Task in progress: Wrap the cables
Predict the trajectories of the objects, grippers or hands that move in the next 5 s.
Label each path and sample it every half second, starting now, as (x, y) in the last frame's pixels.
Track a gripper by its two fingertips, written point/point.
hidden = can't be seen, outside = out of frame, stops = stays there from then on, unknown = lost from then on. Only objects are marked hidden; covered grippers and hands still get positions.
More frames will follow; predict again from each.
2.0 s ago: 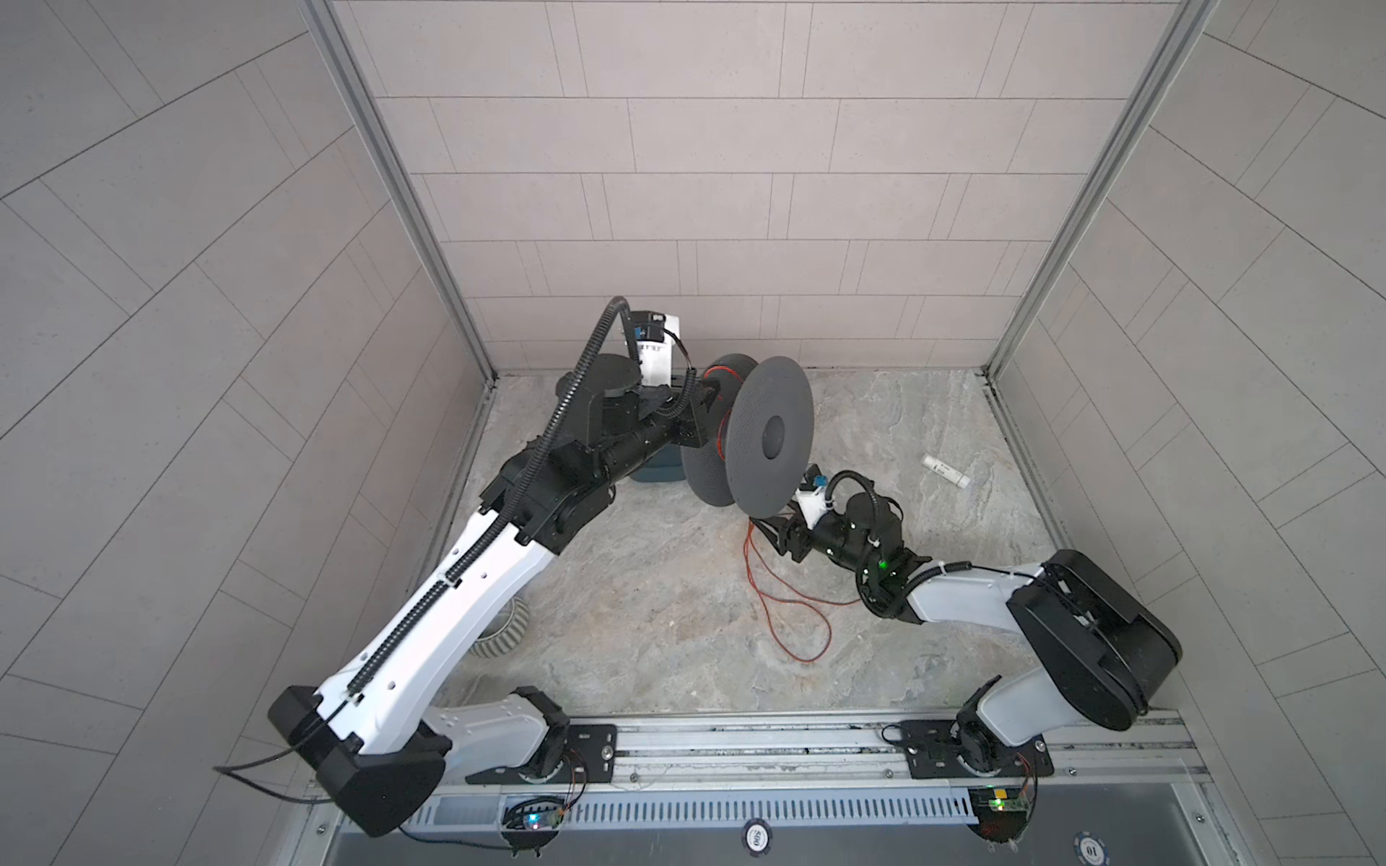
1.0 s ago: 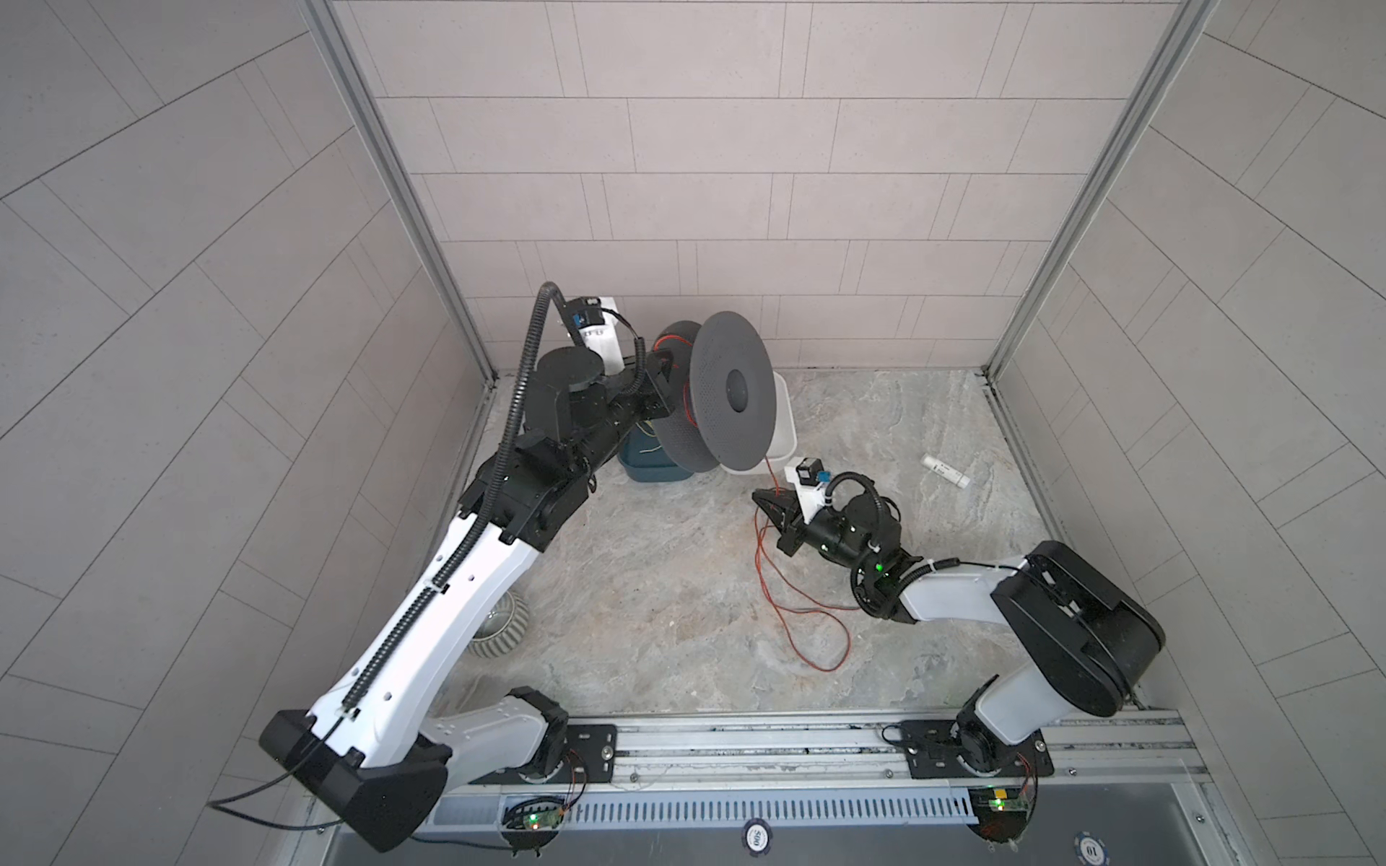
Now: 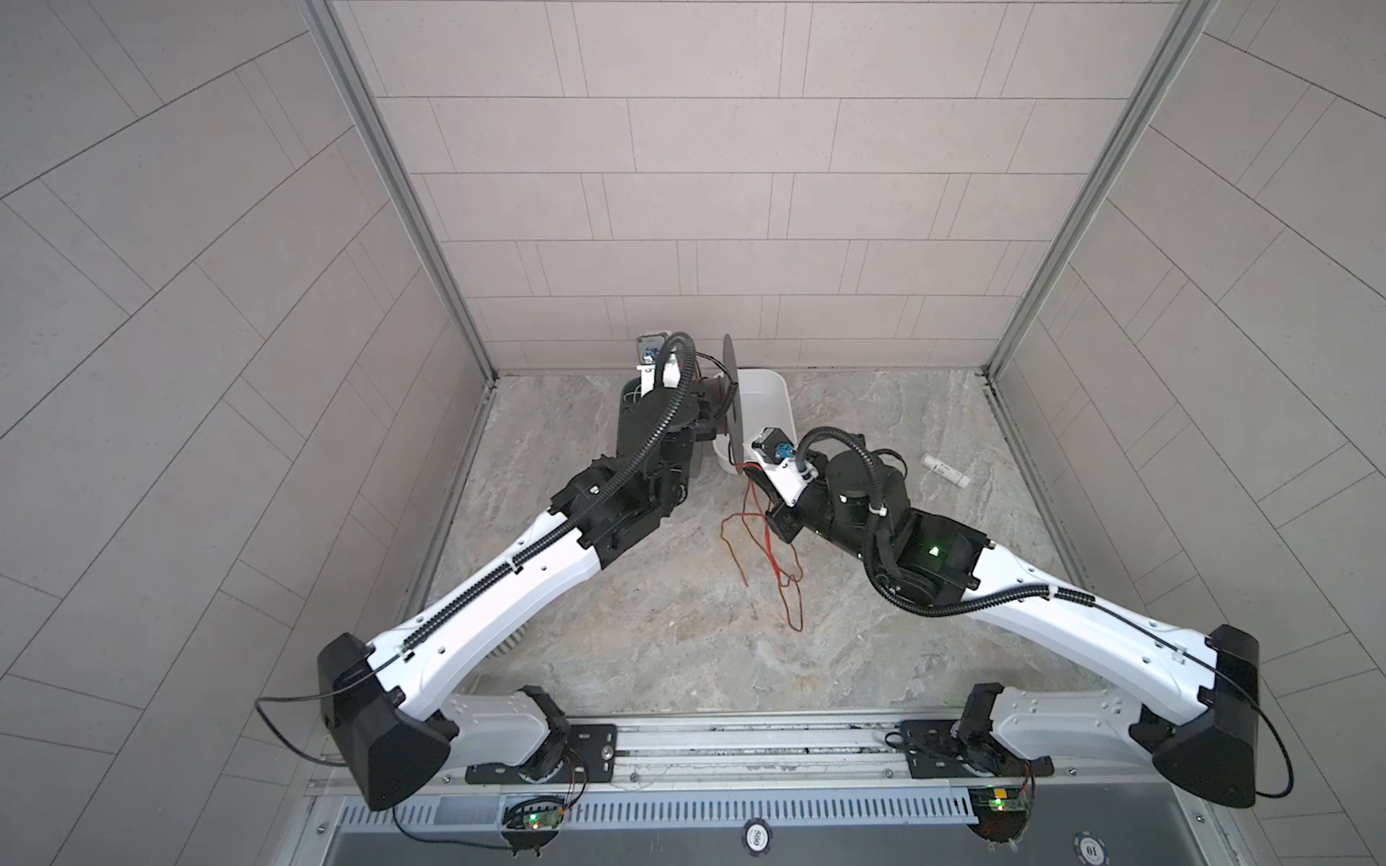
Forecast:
grey cable spool: (706, 403) (713, 424) (719, 445) (725, 459) (729, 466) (726, 470) (729, 472) (725, 472) (711, 464) (649, 438) (668, 452)
thin red cable: (767, 539) (771, 517) (776, 494) (789, 470) (790, 478) (788, 480) (791, 484) (819, 469) (847, 467) (861, 460) (828, 502)
left gripper: (691, 392)/(693, 418) (700, 411)/(697, 437) (708, 429)/(702, 455) (714, 441)/(706, 466) (718, 446)/(707, 470) (713, 448)/(705, 472) (714, 448)/(707, 474) (709, 448)/(703, 474) (692, 441)/(687, 467) (624, 424)/(623, 450) (638, 434)/(638, 460)
right gripper: (741, 468)/(745, 463) (755, 444)/(760, 440) (770, 420)/(774, 416) (783, 397)/(790, 392) (800, 408)/(815, 400) (809, 452)/(837, 439) (810, 463)/(818, 457) (878, 446)/(883, 442) (951, 450)/(958, 448) (989, 465)/(995, 461) (930, 457)/(952, 453)

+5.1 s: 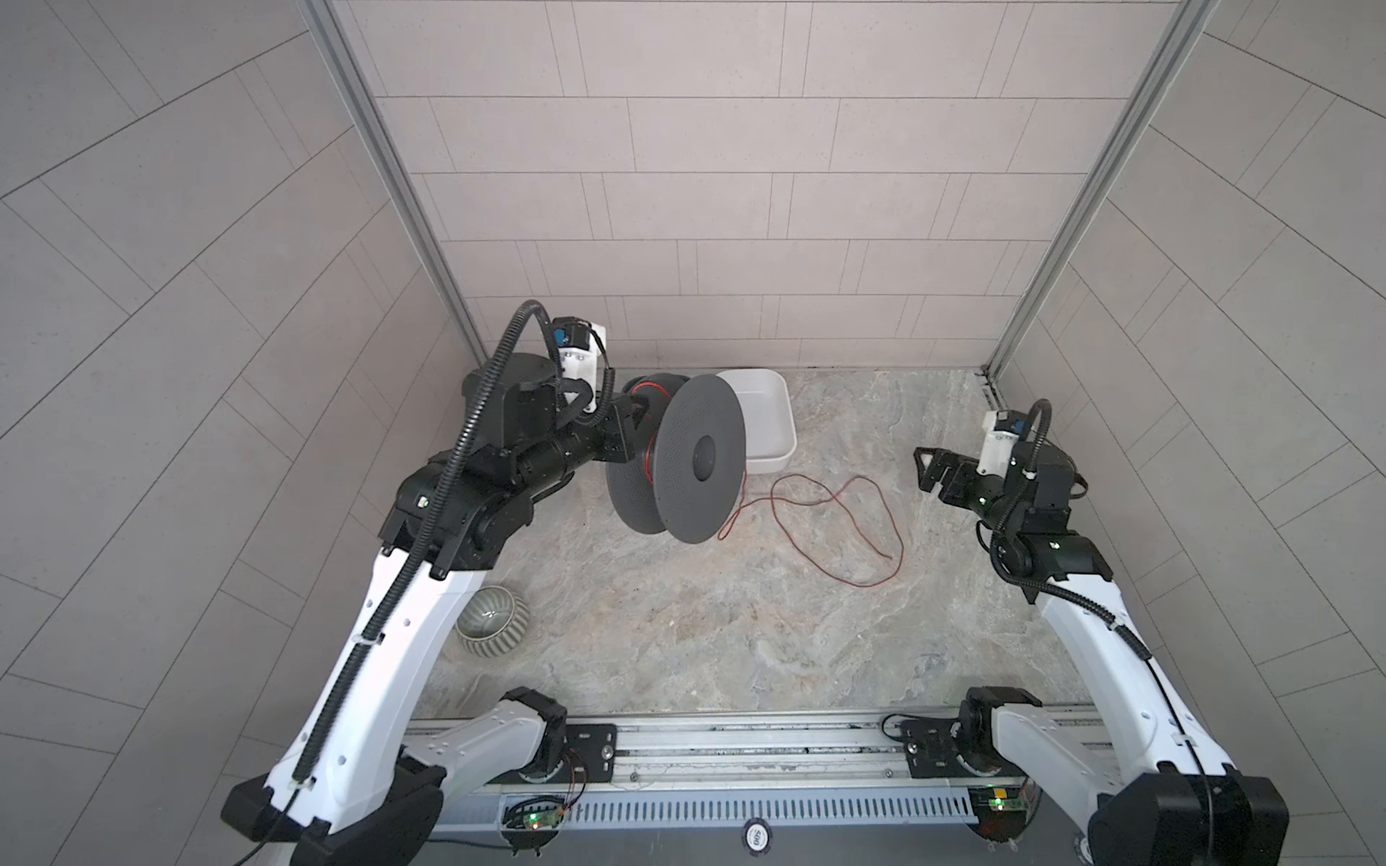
grey cable spool: (676, 457) (697, 448) (713, 431) (717, 424) (704, 411) (692, 403) (704, 409) (717, 419) (718, 430) (717, 442) (717, 454)
thin red cable: (819, 513) (801, 513) (793, 513) (788, 513) (780, 517) (767, 522) (766, 529) (773, 530) (779, 533) (784, 531) (791, 524)
left gripper: (645, 437)/(645, 463) (665, 427)/(665, 452) (678, 411)/(678, 437) (680, 405)/(680, 431) (669, 394)/(671, 420) (663, 392)/(668, 418) (684, 399)/(687, 425) (702, 407)/(701, 433) (705, 416)/(701, 442) (705, 427)/(700, 452) (706, 437)/(700, 463)
right gripper: (914, 455)/(940, 450) (832, 478)/(877, 461) (771, 502)/(793, 470) (756, 509)/(771, 487) (745, 496)/(751, 491) (732, 502)/(737, 498) (728, 493)/(732, 488) (743, 476)/(747, 471) (756, 464)/(768, 456) (764, 453)/(783, 441) (774, 434)/(793, 421)

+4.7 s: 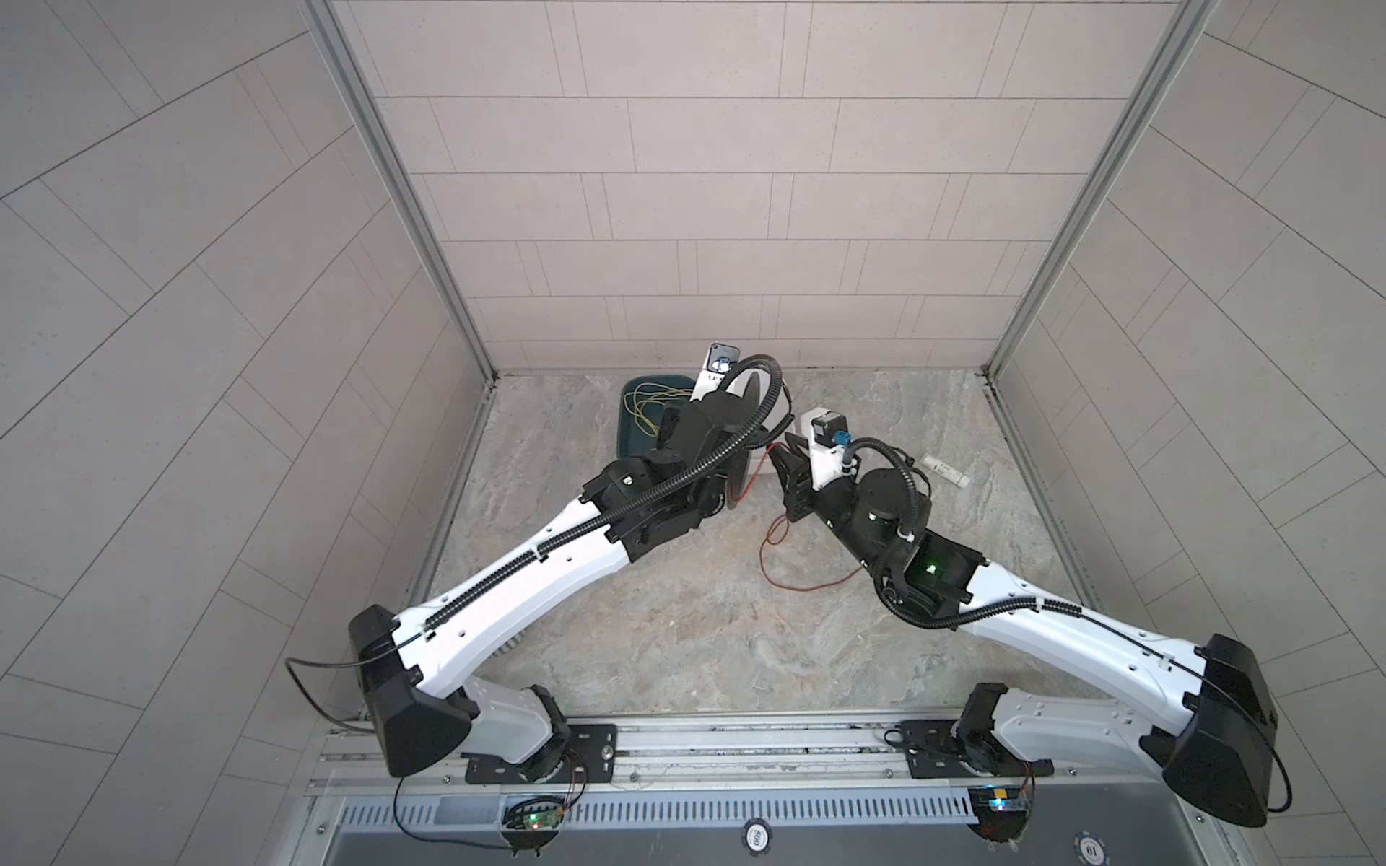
grey cable spool: (717, 446) (717, 459) (719, 466) (717, 476) (720, 470) (719, 460) (714, 452) (719, 432) (713, 437) stops
thin red cable: (786, 528) (795, 522) (802, 531) (786, 543) (760, 548) (747, 552) stops
right gripper: (767, 448)/(786, 435) (780, 424)/(797, 411) (780, 403)/(802, 393) (780, 391)/(800, 381) (788, 393)/(812, 373) (795, 414)/(830, 390) (797, 481)/(838, 464) (756, 527)/(787, 507) (738, 518)/(762, 498) (737, 505)/(754, 492) (750, 510)/(756, 504)

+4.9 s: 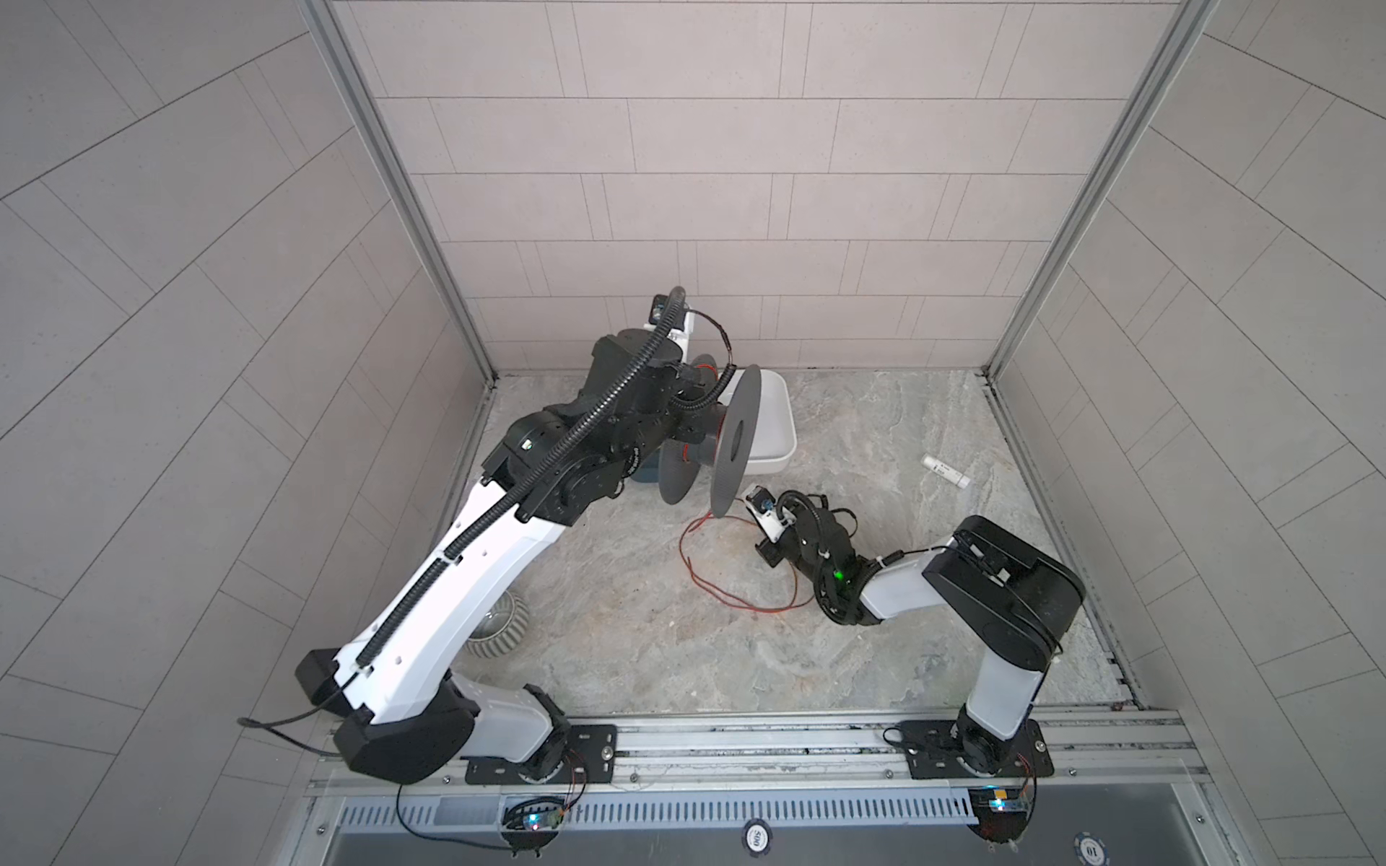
grey cable spool: (708, 435) (706, 416) (693, 405) (696, 428) (703, 454) (712, 475) (724, 480) (729, 474) (723, 445) (711, 413) (705, 399)
thin red cable: (738, 548) (741, 554) (730, 552) (761, 546) (781, 528) (786, 508) (795, 508) (799, 514) (792, 531) (782, 546) (767, 555)
left gripper: (691, 416)/(684, 442) (686, 401)/(684, 427) (678, 392)/(678, 418) (681, 414)/(681, 440) (688, 439)/(685, 465) (697, 456)/(690, 482) (709, 457)/(703, 483) (713, 452)/(706, 478) (700, 429)/(698, 455) (685, 402)/(689, 428) (680, 392)/(686, 418)
right gripper: (749, 509)/(756, 502) (751, 513)/(758, 509) (738, 524)/(743, 520) (777, 471)/(782, 467) (831, 414)/(836, 410) (838, 361)/(844, 358) (862, 362)/(868, 360) (870, 378)/(876, 377) (851, 422)/(857, 421) (821, 466)/(827, 464) (782, 495)/(788, 491)

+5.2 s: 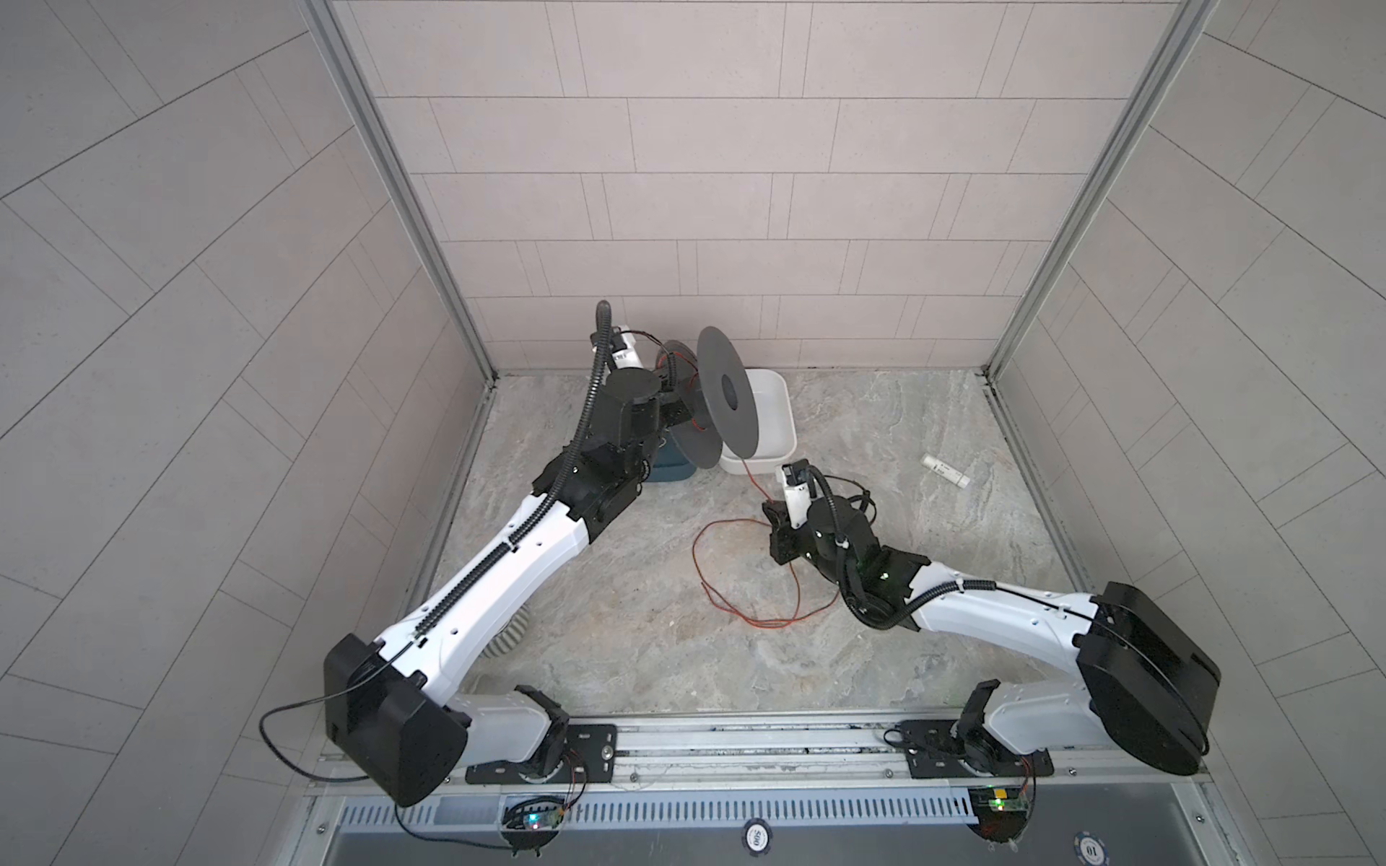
grey cable spool: (704, 398) (705, 398) (712, 395) (714, 390) (702, 391) (697, 394) (696, 395) (695, 398) (690, 403) (690, 415) (702, 437)
left gripper: (680, 392)/(686, 418) (681, 391)/(688, 416) (687, 386)/(692, 412) (683, 379)/(688, 405) (667, 378)/(671, 404) (662, 381)/(666, 407) (664, 384)/(669, 410) (668, 388)/(672, 414) (669, 394)/(673, 420) (670, 406)/(672, 430) (684, 424)/(684, 448)
right gripper: (765, 504)/(771, 500) (748, 523)/(763, 511) (748, 531)/(768, 517) (760, 525)/(781, 517) (757, 517)/(775, 512) (759, 504)/(768, 500) (764, 510)/(771, 505) (768, 521)/(774, 515) (770, 526)/(776, 520) (778, 504)/(782, 499) (784, 459)/(790, 455)

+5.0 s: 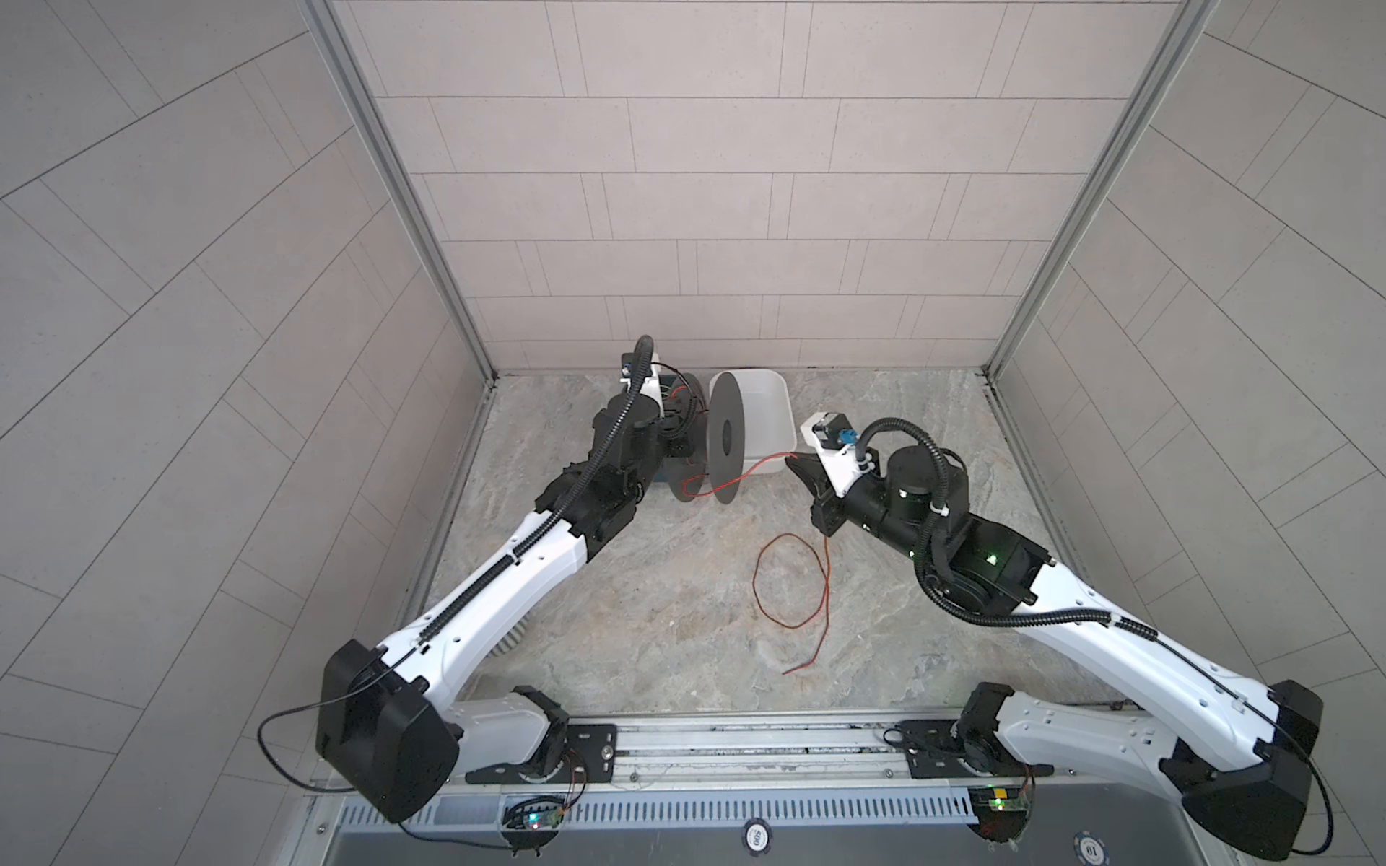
grey cable spool: (702, 437) (710, 459) (716, 465) (726, 472) (728, 470) (723, 454) (719, 438) (715, 422) (733, 420) stops
thin red cable: (786, 554) (790, 537) (792, 513) (795, 507) (797, 526) (790, 535) (783, 543) stops
left gripper: (684, 424)/(684, 448) (693, 444)/(691, 468) (698, 448)/(694, 472) (706, 453)/(702, 477) (708, 452)/(704, 476) (702, 439)/(700, 463) (695, 427)/(697, 450) (689, 414)/(693, 437) (704, 409)/(709, 433) stops
right gripper: (784, 459)/(790, 455) (784, 405)/(790, 401) (784, 365)/(791, 360) (805, 357)/(811, 354) (797, 392)/(803, 388) (788, 428)/(803, 424) (780, 464)/(802, 460) (771, 500)/(801, 496) (793, 512)/(807, 508) stops

